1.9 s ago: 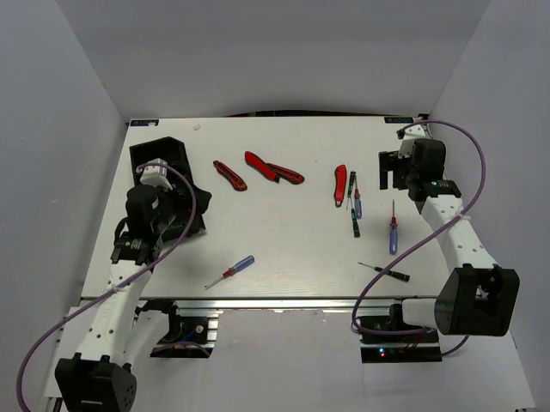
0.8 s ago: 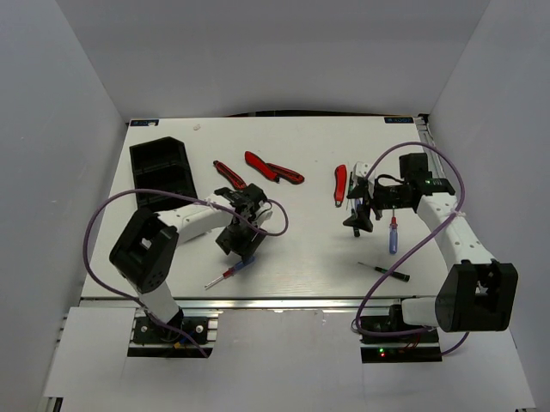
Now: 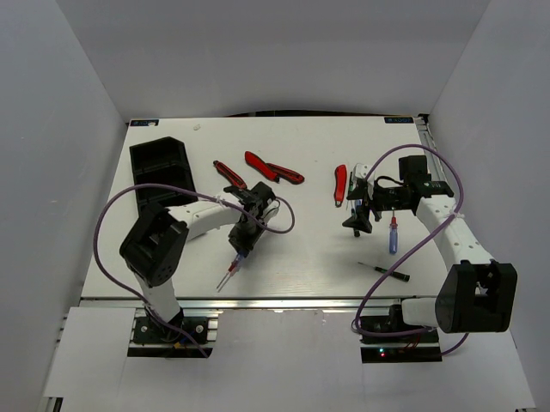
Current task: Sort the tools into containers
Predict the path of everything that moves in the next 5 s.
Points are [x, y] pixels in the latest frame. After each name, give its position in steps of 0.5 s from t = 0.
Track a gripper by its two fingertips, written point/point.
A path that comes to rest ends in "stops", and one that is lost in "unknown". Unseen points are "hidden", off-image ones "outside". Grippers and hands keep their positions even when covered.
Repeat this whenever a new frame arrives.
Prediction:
large blue and red screwdriver: [234, 266] [200, 212] [182, 206] [179, 213] [176, 219] stops
large blue and red screwdriver: [394, 231] [394, 231] [394, 231] [394, 231] [394, 231] [394, 231] [393, 231] [388, 222] [367, 201] [329, 187] [301, 181]
robot's left gripper: [241, 252]/[246, 255] [213, 193]/[217, 197] [186, 192]/[189, 196] [176, 187]/[195, 205] [186, 169]/[211, 179] [198, 158]/[222, 155] [204, 160]/[226, 152] [223, 165]/[238, 154] [264, 177]/[272, 164] [287, 169]/[295, 158] [290, 169]/[297, 160]
robot's right gripper: [342, 223]/[347, 199] [342, 222]/[347, 198] [342, 223]/[346, 199] [342, 223]/[347, 199] [355, 217]/[368, 204] [387, 219]/[402, 216] [391, 234]/[402, 233] [391, 234]/[396, 234] [357, 201]/[360, 199] [310, 193]/[312, 191] [297, 189]/[299, 187]

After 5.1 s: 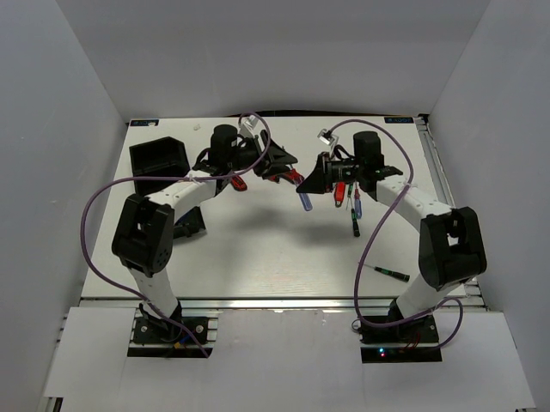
large blue and red screwdriver: [299, 182] [279, 182] [227, 182] [163, 195] [166, 210] [180, 220] stops
small blue and red screwdriver: [357, 201] [357, 201] [357, 201] [357, 201] [357, 201] [357, 201] [358, 201] [358, 197] [358, 188] [319, 189] [300, 191]
robot's left gripper: [290, 169]/[297, 160] [294, 165]/[294, 165] [197, 153]/[197, 153] [163, 176]/[163, 176] [149, 189]/[166, 190] [161, 180]/[185, 176] [180, 163]/[201, 154] [196, 164]/[212, 153] [235, 178]/[244, 166] [277, 174]/[286, 164] [292, 173]/[297, 168]
robot's right gripper: [296, 189]/[297, 188] [289, 188]/[294, 184] [298, 198]/[302, 186] [310, 198]/[316, 186] [323, 197]/[331, 186] [346, 191]/[358, 186] [356, 202]/[367, 199] [359, 205]/[364, 204] [362, 199]/[366, 198] [318, 194]/[321, 193] [299, 197]/[301, 195]

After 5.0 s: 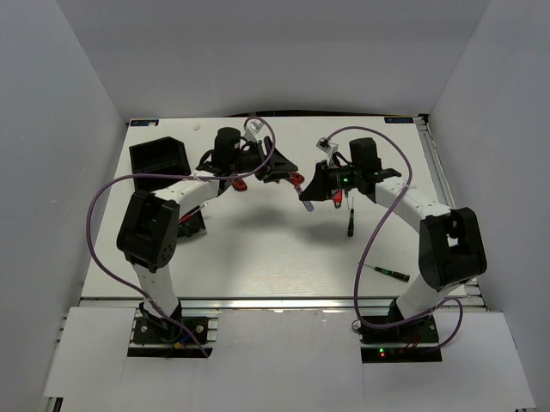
small blue and red screwdriver: [300, 191] [298, 190] [229, 172] [172, 199] [164, 207] [170, 213] [172, 215] [172, 215] [172, 215] [172, 215] hidden
black and green precision screwdriver: [352, 220] [352, 220] [352, 220] [352, 220] [352, 220] [352, 220] [352, 220] [352, 220] [355, 218] [356, 212] [313, 193]
robot's left gripper: [291, 174]/[297, 168] [296, 172]/[296, 172] [228, 155]/[228, 155] [171, 186]/[171, 186] [157, 193]/[169, 197] [171, 179]/[195, 181] [206, 163]/[224, 159] [209, 164]/[226, 158] [213, 160]/[229, 154] [241, 182]/[252, 169] [279, 173]/[288, 162]
robot's right gripper: [299, 197]/[301, 196] [295, 195]/[300, 192] [303, 207]/[309, 193] [312, 213]/[317, 198] [316, 212]/[322, 197] [333, 211]/[344, 200] [353, 208]/[362, 205] [348, 219]/[356, 218] [353, 219]/[355, 219] [354, 210]/[356, 210] [306, 189]/[307, 189]

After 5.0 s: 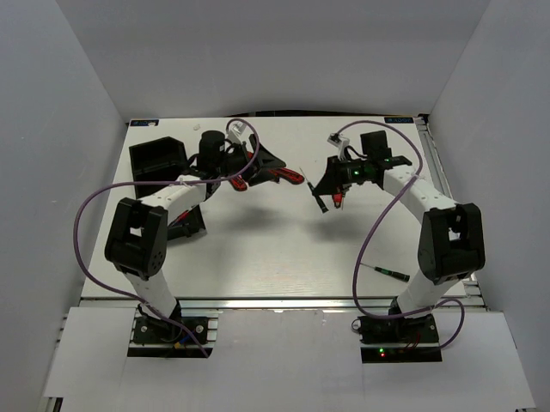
black and green precision screwdriver: [315, 194] [293, 188] [282, 181] [212, 164] [160, 163] [151, 179] [151, 184] [151, 185] [151, 185] [151, 185] hidden
robot's left gripper: [276, 176]/[286, 165] [288, 171]/[292, 165] [291, 167]/[291, 167] [208, 146]/[208, 146] [143, 151]/[143, 151] [138, 167]/[146, 158] [128, 174]/[145, 155] [173, 169]/[186, 151] [180, 172]/[192, 155] [182, 172]/[194, 155] [211, 173]/[218, 161]
robot's right gripper: [312, 193]/[313, 192] [291, 184]/[292, 184] [286, 185]/[294, 180] [303, 188]/[309, 177] [316, 192]/[322, 181] [324, 192]/[333, 181] [333, 187]/[349, 179] [343, 186]/[361, 184] [346, 179]/[359, 177] [338, 182]/[349, 180] [343, 182]/[347, 181]

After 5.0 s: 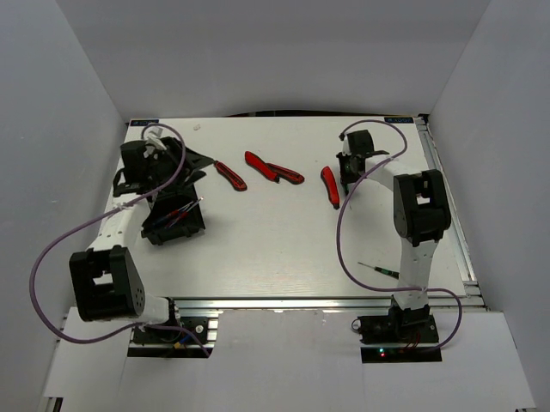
black and green precision screwdriver: [345, 186] [333, 181] [321, 176] [310, 171] [308, 172] [307, 173] [297, 178] [212, 169] [170, 173] [164, 186] [163, 191]
robot's left gripper: [206, 172]/[214, 160] [266, 182]/[274, 172] [295, 179]/[303, 170] [305, 180]/[312, 173] [310, 176]/[312, 174] [310, 177]/[312, 175] [303, 183]/[305, 181] [229, 165]/[230, 163] [173, 177]/[173, 174] [164, 187]/[169, 173] [164, 173]/[169, 157]
robot's right gripper: [343, 182]/[347, 181] [331, 177]/[334, 176] [316, 168]/[318, 168] [305, 162]/[307, 162] [303, 163]/[304, 164] [302, 164]/[304, 165] [300, 163]/[307, 165] [314, 174]/[321, 170] [322, 185]/[330, 179] [327, 185]/[335, 178] [341, 217]/[345, 199]

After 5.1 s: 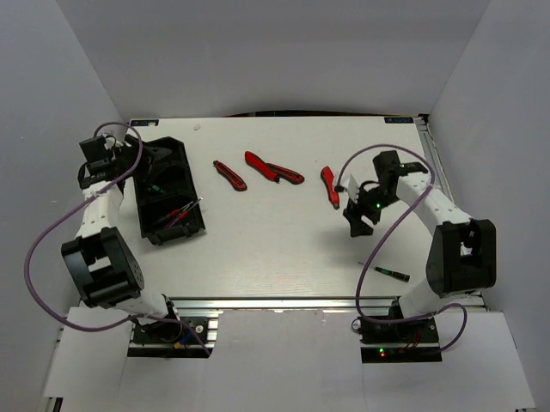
black and green precision screwdriver: [387, 272] [387, 272] [386, 271] [361, 246] [319, 191] [309, 183] [303, 183] [303, 182] [222, 175] [158, 173] [157, 187]
robot's left gripper: [164, 166]/[169, 150] [172, 161]/[174, 144] [175, 156]/[178, 140] [226, 156]/[232, 144] [266, 167]/[274, 157] [285, 166]/[294, 158] [300, 166]/[303, 163] [302, 166]/[302, 166] [220, 154]/[220, 154] [142, 156]/[142, 156] [140, 168]/[151, 156]
robot's right gripper: [351, 235]/[355, 218] [382, 289]/[386, 265] [386, 276]/[388, 270] [360, 247]/[361, 245] [316, 191]/[316, 190] [305, 183]/[306, 182] [300, 183]/[301, 183] [296, 186]/[305, 180] [307, 197]/[311, 183] [315, 199]/[318, 186] [319, 201]/[325, 188]

